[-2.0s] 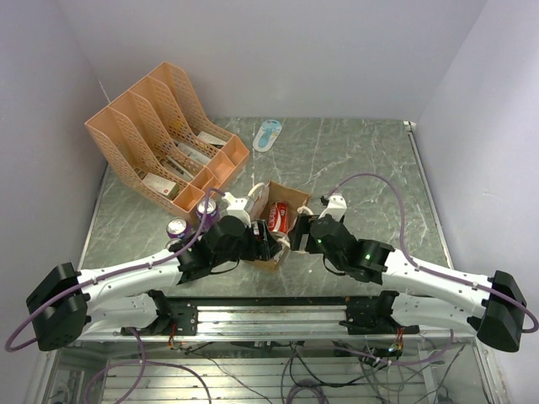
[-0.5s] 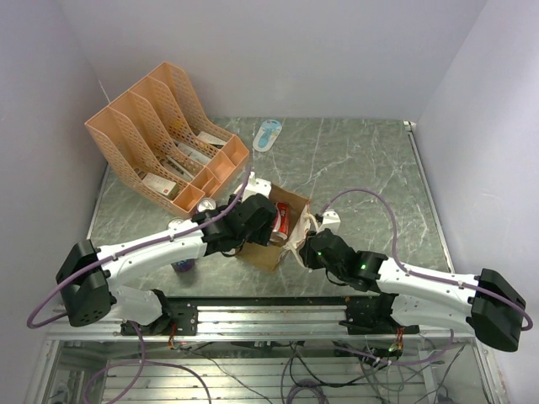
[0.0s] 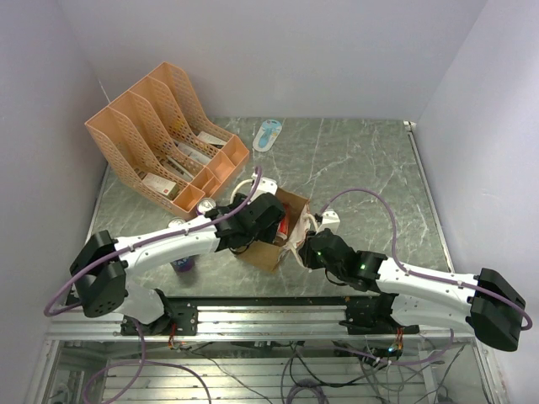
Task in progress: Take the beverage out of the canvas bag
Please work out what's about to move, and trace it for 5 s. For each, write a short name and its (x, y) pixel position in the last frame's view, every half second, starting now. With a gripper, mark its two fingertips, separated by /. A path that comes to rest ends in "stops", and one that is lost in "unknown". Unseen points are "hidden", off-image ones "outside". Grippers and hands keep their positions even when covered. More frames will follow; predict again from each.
brown canvas bag: (273, 226) (269, 228) (266, 230) (264, 232) (263, 233) (264, 232) (269, 228) (276, 222) stops
red soda can: hidden hidden hidden hidden hidden hidden hidden hidden (291, 217) (289, 205) (274, 202)
red soda can: (280, 222) (276, 225) (273, 228) (271, 231) (271, 231) hidden hidden hidden (283, 219) (282, 216) (282, 213)
robot's left gripper: (242, 221)/(268, 230) (256, 224)/(281, 231) (245, 233)/(269, 241) (246, 236)/(272, 248) (246, 231)/(271, 248) (251, 239)/(271, 259) (260, 242)/(272, 253) (284, 222)/(300, 235) (291, 202)/(309, 214) (285, 190)/(305, 199) (267, 185)/(287, 193)
robot's right gripper: (300, 252)/(305, 251) (301, 253)/(306, 252) (295, 255)/(300, 253) (289, 262)/(293, 260) (290, 262)/(294, 260) (293, 260)/(297, 258) (304, 254)/(309, 253) (326, 233)/(329, 233) (333, 231)/(335, 231) (327, 231)/(332, 231) (308, 223)/(336, 221)

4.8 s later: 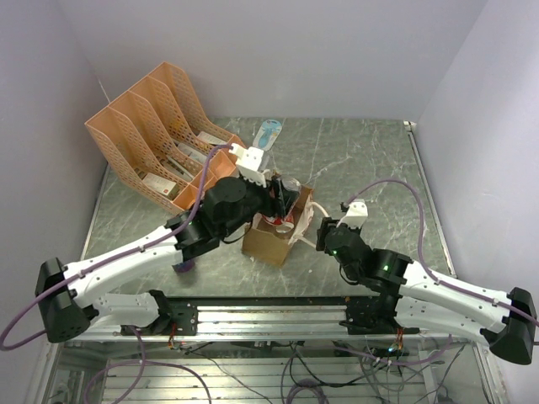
red soda can: (282, 199) (263, 205) (255, 210) (252, 214) (247, 220) (243, 229) (209, 263) stops
robot's left gripper: (277, 183)/(297, 191) (253, 187)/(273, 195) (245, 192)/(264, 200) (244, 196)/(260, 204) (240, 200)/(256, 209) (194, 196)/(220, 204) (155, 207)/(182, 212) (151, 212)/(178, 215) (153, 215)/(180, 218) stops
robot's right gripper: (318, 230)/(336, 230) (286, 219)/(315, 207) (250, 236)/(267, 209) (240, 234)/(251, 210) (238, 232)/(245, 215) (236, 241)/(245, 224) (205, 277)/(216, 258) (201, 271)/(213, 254) (198, 282)/(217, 256) (215, 285)/(239, 257) (247, 225)/(278, 215)

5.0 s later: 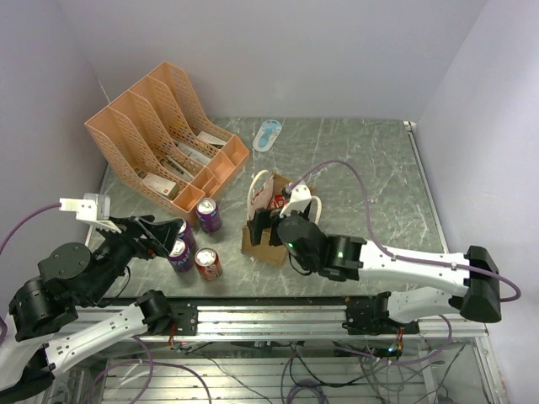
brown canvas bag: (277, 220) (277, 220) (278, 220) (279, 219) (281, 218) (287, 217) stops
red soda can: (282, 213) hidden hidden hidden hidden hidden (286, 194) (291, 190) (293, 235) (295, 249) (295, 251)
robot's left gripper: (154, 215)/(182, 218) (155, 215)/(183, 218) (154, 215)/(181, 218) (149, 217)/(177, 220) (150, 217)/(177, 220) (151, 217)/(178, 219) (154, 217)/(181, 219) (168, 218)/(195, 221) (231, 229)/(253, 237) (280, 253)/(291, 257) (287, 260)/(298, 261)
robot's right gripper: (248, 221)/(279, 214) (272, 210)/(295, 220) (274, 206)/(298, 218) (272, 214)/(293, 225) (276, 218)/(294, 225) (271, 204)/(290, 208) (269, 199)/(287, 196) (280, 199)/(296, 194) (287, 248)/(296, 238) (288, 267)/(293, 255) (286, 271)/(289, 257)

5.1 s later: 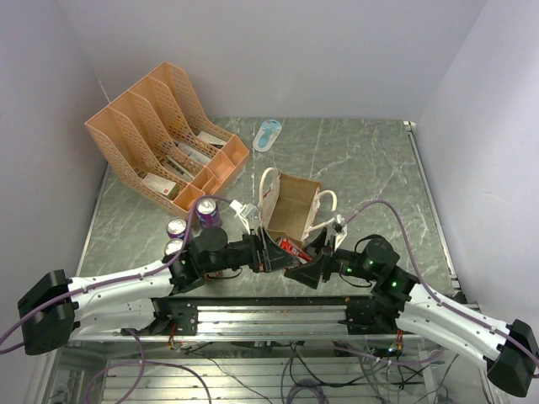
red soda can: (295, 252) (292, 253) (289, 254) (283, 254) (253, 252) (228, 245) (233, 242) hidden hidden hidden hidden
robot's left gripper: (287, 260)/(298, 261) (287, 259)/(301, 258) (287, 259)/(300, 259) (276, 254)/(290, 255) (244, 247)/(262, 248) (208, 242)/(229, 242) (226, 231)/(250, 236) (216, 225)/(239, 226) (199, 232)/(222, 229) (198, 232)/(220, 228) (197, 232)/(224, 227)
robot's right gripper: (286, 271)/(289, 257) (283, 272)/(288, 256) (283, 274)/(288, 258) (279, 271)/(289, 249) (284, 261)/(301, 244) (289, 258)/(308, 243) (288, 261)/(306, 245) stops

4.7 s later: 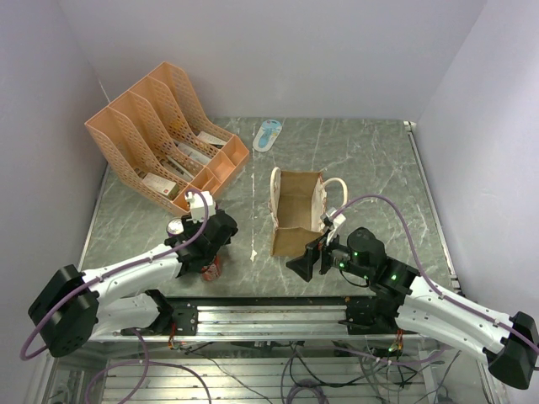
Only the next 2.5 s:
robot's left gripper: (199, 232)/(221, 228) (198, 232)/(226, 228) (209, 210)/(237, 207) (191, 173)/(223, 169) (114, 138)/(153, 130) (97, 150)/(138, 144)
robot's right gripper: (287, 263)/(304, 246) (287, 263)/(304, 246) (279, 243)/(297, 223) (299, 162)/(331, 157) (395, 148)/(432, 156) (402, 148)/(440, 156)

